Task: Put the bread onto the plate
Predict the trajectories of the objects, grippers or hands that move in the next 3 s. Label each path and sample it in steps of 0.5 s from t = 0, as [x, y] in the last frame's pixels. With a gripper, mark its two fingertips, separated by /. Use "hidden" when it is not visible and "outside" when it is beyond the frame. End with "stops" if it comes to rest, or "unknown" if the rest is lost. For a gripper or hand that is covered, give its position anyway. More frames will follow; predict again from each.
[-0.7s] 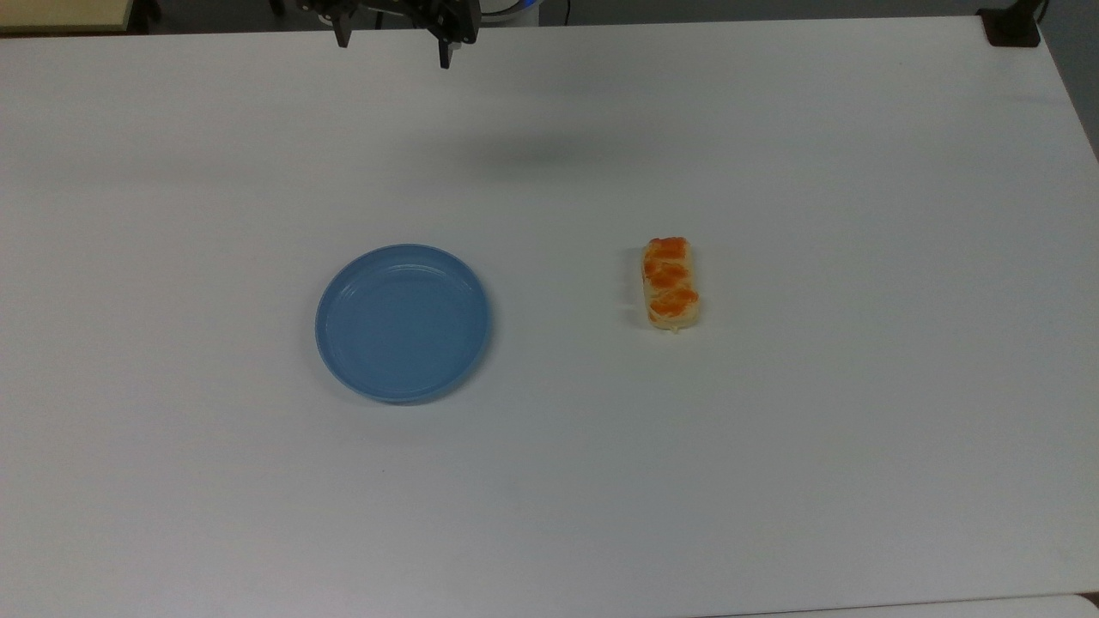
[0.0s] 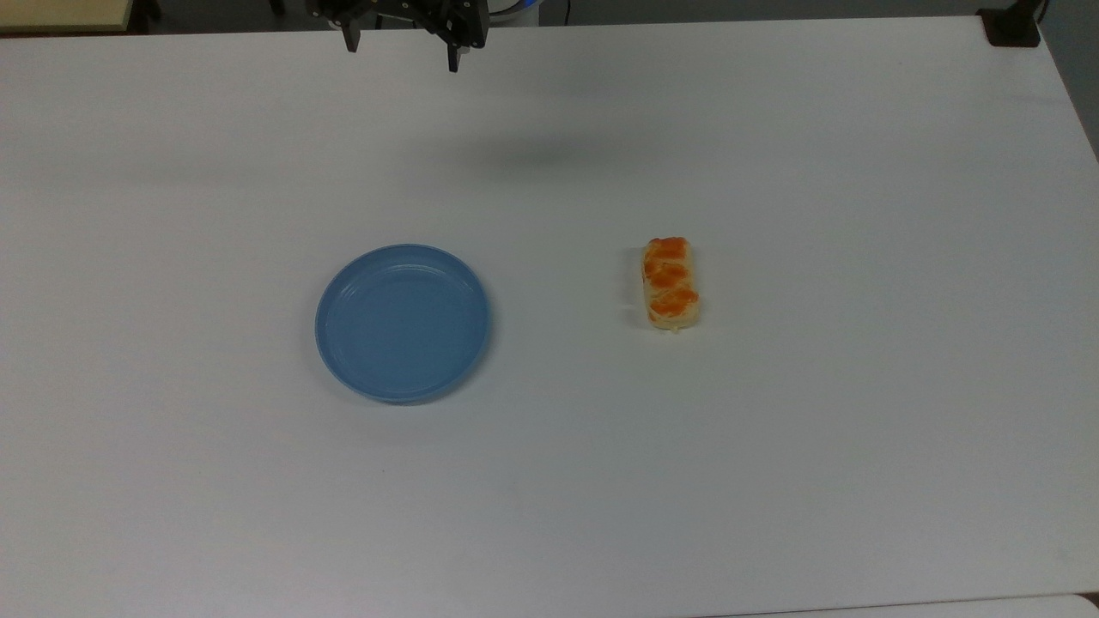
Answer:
golden bread loaf: [670, 283] [670, 283] [670, 283] [659, 285] [541, 288] [410, 297] [404, 319]
gripper: [362, 52]/[451, 69] [500, 148]/[587, 151] [629, 255]/[703, 258] [645, 279]/[691, 282] [548, 266]/[570, 268] [379, 294]/[410, 298] [370, 294]/[446, 308]

